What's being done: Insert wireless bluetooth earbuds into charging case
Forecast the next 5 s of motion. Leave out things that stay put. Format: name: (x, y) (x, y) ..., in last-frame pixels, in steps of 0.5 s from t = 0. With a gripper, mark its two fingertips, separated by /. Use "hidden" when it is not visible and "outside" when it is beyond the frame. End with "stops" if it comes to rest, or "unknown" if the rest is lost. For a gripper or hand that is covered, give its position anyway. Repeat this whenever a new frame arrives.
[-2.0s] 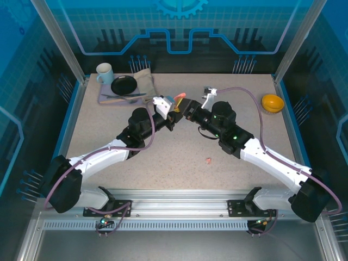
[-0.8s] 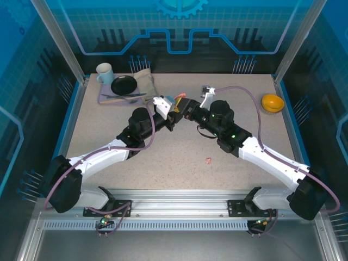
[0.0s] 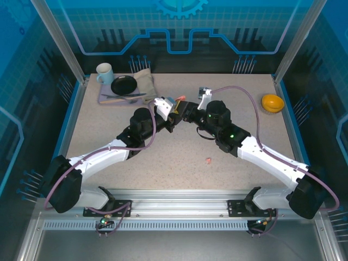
pink charging case: (180, 102) (180, 102) (178, 99) (177, 102) (176, 113) (171, 122) (160, 115) (151, 111) stops
pink earbud: hidden hidden hidden (175, 107) (179, 120) (175, 162) (173, 167) hidden hidden hidden hidden
robot's left gripper: (180, 105)/(183, 108) (180, 105)/(183, 108) (178, 102)/(182, 105) (178, 102)/(181, 104) (176, 117)/(179, 119) (173, 129)/(176, 131) (164, 122)/(167, 123) (148, 113)/(152, 114) stops
robot's right gripper: (180, 100)/(183, 101) (181, 100)/(185, 102) (179, 97)/(183, 99) (180, 98)/(183, 99) (184, 115)/(186, 115) (189, 145)/(190, 146) (175, 152)/(185, 154) (171, 166)/(182, 164) (180, 165)/(191, 163) (189, 161)/(199, 162) (188, 162)/(195, 165)

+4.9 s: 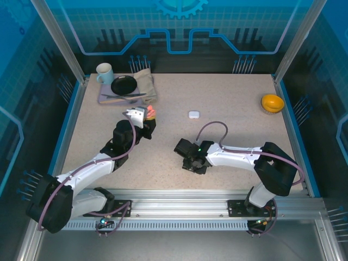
robot's right gripper: (189, 163)/(196, 165) (185, 164)/(192, 167) (177, 145)/(184, 147) (177, 148)/(188, 149) (173, 156)/(181, 156) (174, 157)/(181, 158) (177, 157)/(180, 158) (179, 153)/(180, 153) (197, 151)/(197, 151) (185, 158)/(188, 156) (180, 146)/(194, 143)

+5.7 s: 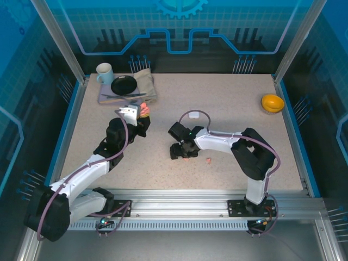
robot's right gripper: (176, 153)/(189, 152) (175, 158)/(188, 157) (177, 158)/(190, 157) (179, 155)/(189, 154) (179, 157)/(189, 156) (180, 158)/(188, 157) (180, 158)/(187, 157) (181, 158)/(187, 157) (182, 157)/(187, 157) (184, 157)/(188, 157) (189, 145)/(193, 146)

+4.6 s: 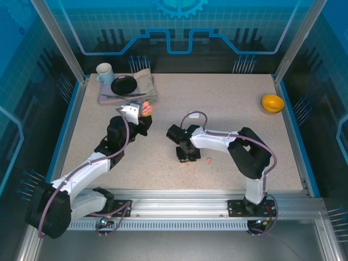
pink charging case: (146, 108) (151, 108) (162, 112) (169, 108) (169, 105) stops
robot's left gripper: (146, 111)/(150, 112) (152, 111)/(155, 113) (162, 117)/(164, 119) (171, 110)/(174, 113) (173, 106)/(176, 109) (173, 106)/(176, 108) (173, 106)/(176, 109) stops
robot's right gripper: (186, 158)/(190, 157) (189, 139)/(193, 140) (188, 105)/(192, 106) (177, 95)/(180, 96) (175, 95)/(178, 96) (173, 96)/(176, 97) (173, 97)/(176, 98) (173, 100)/(176, 101) (172, 102)/(175, 102) (169, 102)/(175, 103) (169, 102)/(176, 103)

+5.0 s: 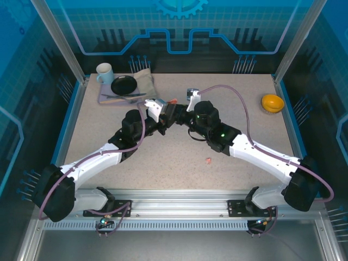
pink charging case: (171, 105) (171, 104) (172, 105) (173, 106) (173, 107) (172, 108) (171, 109) (167, 109) (164, 109) stops
pink earbud: hidden (169, 107) (170, 107) (170, 109) (171, 110) (169, 111) (168, 111) (164, 112) (161, 112) stops
robot's left gripper: (173, 108)/(176, 111) (173, 108)/(176, 110) (173, 107)/(176, 110) (175, 109)/(177, 112) (175, 111)/(178, 114) (176, 111)/(178, 114) (175, 111)/(178, 114) (167, 112)/(170, 115) (165, 111)/(168, 114) stops
robot's right gripper: (169, 102)/(176, 103) (172, 101)/(180, 103) (177, 99)/(188, 101) (176, 114)/(189, 112) (177, 111)/(189, 109) (177, 108)/(189, 108) (187, 107)/(199, 108) (206, 142)/(219, 144) (205, 152)/(215, 152) (205, 155)/(214, 155) (207, 157)/(215, 157)

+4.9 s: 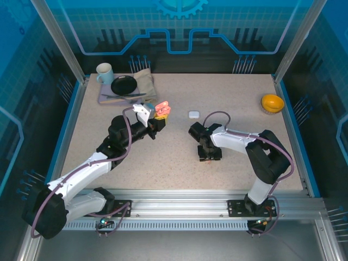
pink charging case: (163, 108) (163, 108) (163, 108) (163, 108) (164, 111) (169, 107) (171, 105) (172, 104) stops
pink earbud: (160, 111) (160, 111) (160, 111) (160, 111) (161, 114) (167, 109) (168, 108) (169, 106) stops
pink earbud: (208, 160) (209, 161) (209, 161) hidden hidden hidden hidden hidden (176, 99) stops
robot's left gripper: (163, 111)/(166, 114) (163, 111)/(166, 114) (163, 111)/(166, 114) (163, 111)/(166, 114) (164, 113)/(167, 116) (171, 110)/(173, 114) (174, 104)/(176, 107) stops
robot's right gripper: (207, 157)/(215, 157) (208, 157)/(215, 157) (208, 157)/(214, 157) (210, 157)/(214, 157) (205, 128)/(209, 128) (192, 88)/(197, 88) (181, 87)/(185, 85) (178, 91)/(182, 89) (179, 94)/(182, 91) (180, 95)/(183, 93) (180, 96)/(182, 94)

